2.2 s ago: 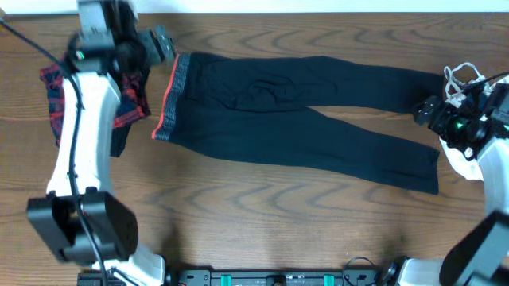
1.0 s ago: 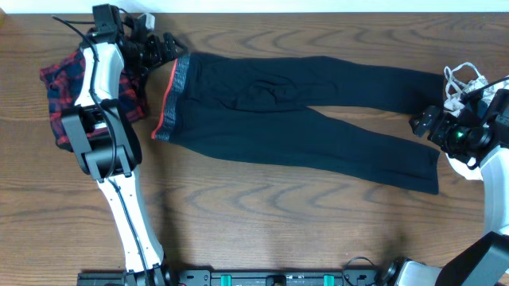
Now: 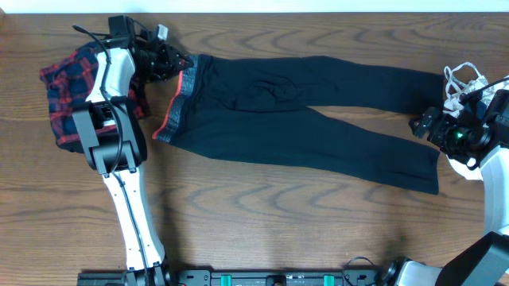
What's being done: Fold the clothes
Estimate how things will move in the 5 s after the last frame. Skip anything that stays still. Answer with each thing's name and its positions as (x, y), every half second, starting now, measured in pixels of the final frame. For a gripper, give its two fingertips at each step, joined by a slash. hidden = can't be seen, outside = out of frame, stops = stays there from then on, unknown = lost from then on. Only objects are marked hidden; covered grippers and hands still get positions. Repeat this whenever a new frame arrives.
robot's left gripper: (186, 66)/(191, 62) (175, 66)/(180, 62) (176, 60)/(191, 51) (188, 63)/(199, 56) (190, 60)/(191, 60) (178, 67)/(179, 67) (177, 70)/(178, 70) (178, 72)/(179, 72) (179, 72)/(179, 72) (179, 72)/(179, 72) (176, 64)/(177, 64)
robot's right gripper: (411, 121)/(440, 140) (411, 121)/(441, 140) (411, 121)/(440, 140) (411, 122)/(440, 140) (411, 123)/(439, 141) (435, 103)/(459, 118) (422, 96)/(439, 107) (426, 86)/(441, 95) (419, 79)/(432, 86) (424, 85)/(424, 85) (423, 90)/(423, 90)

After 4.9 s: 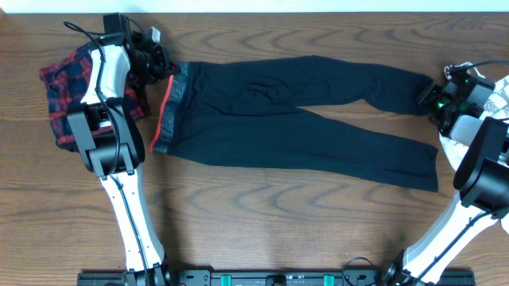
dark leggings with red waistband: (285, 118) (285, 115) (287, 119) (278, 124) (284, 131) (288, 138) (287, 145) (282, 148) stops
robot's left gripper: (178, 68)/(178, 68) (171, 57)/(171, 56) (170, 67)/(170, 67) (159, 67)/(160, 66) (153, 83)/(154, 82) (154, 98)/(154, 98) (153, 111)/(154, 111) (147, 114)/(148, 113) (152, 114)/(153, 113) (154, 115)/(154, 115) (151, 118)/(152, 118)
robot's right gripper: (422, 88)/(422, 88) (446, 78)/(446, 78) (457, 82)/(457, 82) (443, 96)/(443, 96) (436, 104)/(436, 104) (433, 113)/(433, 113) (436, 129)/(436, 129) (422, 121)/(422, 121) (437, 121)/(437, 121) (435, 124)/(435, 124) (431, 133)/(431, 133)

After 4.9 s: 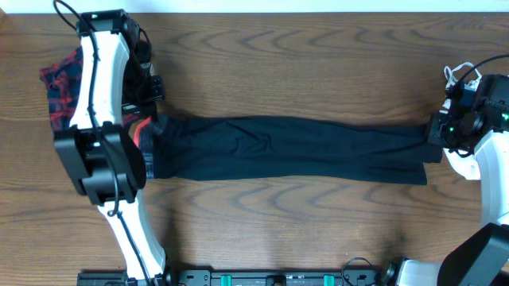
dark leggings with red waistband: (284, 150) (283, 153) (275, 126) (276, 115) stops
robot's left gripper: (153, 120)/(154, 120) (152, 124)/(153, 124) (151, 72)/(153, 72) (163, 56)/(166, 56) (159, 53)/(169, 51) (151, 93)/(163, 91) (140, 124)/(154, 121) (144, 130)/(157, 129) (136, 128)/(148, 127) (148, 139)/(162, 138) (148, 140)/(162, 139)
robot's right gripper: (432, 132)/(432, 132) (432, 130)/(432, 130) (455, 85)/(455, 85) (441, 83)/(441, 83) (428, 66)/(462, 80) (411, 106)/(444, 124) (406, 144)/(439, 168) (405, 156)/(436, 181) stops

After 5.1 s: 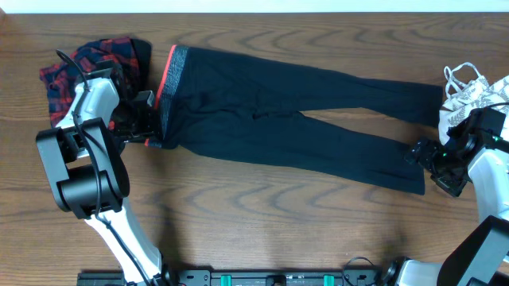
dark leggings with red waistband: (277, 114) (277, 114) (278, 114) (278, 115) (278, 114) (278, 114) (278, 114) (279, 116) (281, 119) (281, 125) (285, 126)
robot's left gripper: (147, 141)/(161, 139) (148, 145)/(163, 142) (161, 145)/(163, 145) (162, 147)/(163, 147) (152, 135)/(152, 135) (151, 134)/(152, 134) (151, 134)/(152, 134) (142, 122)/(143, 122) (131, 133)/(132, 132) (115, 127)/(115, 127) (118, 118)/(119, 118)
robot's right gripper: (405, 157)/(436, 181) (405, 157)/(436, 181) (405, 157)/(436, 182) (406, 158)/(438, 182) (421, 162)/(447, 187) (412, 186)/(423, 197) (417, 189)/(417, 189) (430, 170)/(430, 170) (454, 184)/(454, 184) (459, 187)/(459, 187) (467, 170)/(467, 170)

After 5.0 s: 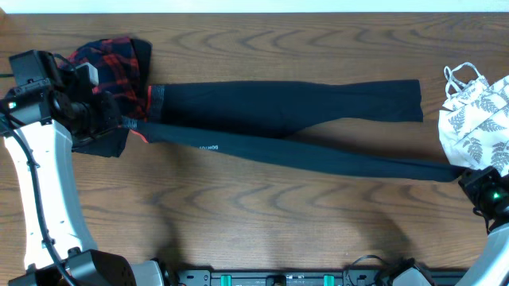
dark leggings with red waistband: (285, 126) (285, 124) (281, 120) (277, 115) stops
robot's left gripper: (118, 118)/(119, 118) (117, 112)/(118, 111) (120, 96)/(121, 96) (132, 90)/(133, 90) (129, 83)/(130, 83) (143, 85)/(144, 85) (133, 86)/(136, 85) (133, 88)/(134, 88) (181, 102)/(182, 102) (188, 117)/(188, 117) (189, 119)/(190, 119)
robot's right gripper: (467, 170)/(467, 170) (459, 152)/(459, 152) (458, 126)/(458, 126) (445, 107)/(445, 107) (436, 98)/(436, 98) (428, 86)/(428, 86) (407, 79)/(439, 95) (398, 89)/(430, 104) (378, 97)/(406, 105) (364, 97)/(395, 100) (363, 102)/(396, 106)

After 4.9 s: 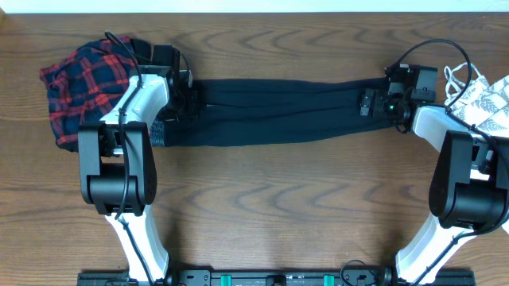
dark leggings with red waistband: (272, 111) (282, 122) (290, 133) stops
robot's left gripper: (189, 116)/(190, 116) (191, 130)/(192, 130) (197, 147)/(198, 147) (197, 147)/(199, 146) (183, 122)/(194, 121) (170, 116)/(188, 116) (170, 119)/(188, 118) stops
robot's right gripper: (360, 100)/(392, 103) (384, 117)/(415, 124) (388, 132)/(421, 142) (387, 129)/(422, 140) (377, 106)/(414, 112) (327, 102)/(333, 100) (293, 139)/(306, 129) (291, 137)/(305, 125) (294, 138)/(303, 130) (299, 134)/(299, 133) (298, 109)/(298, 109)

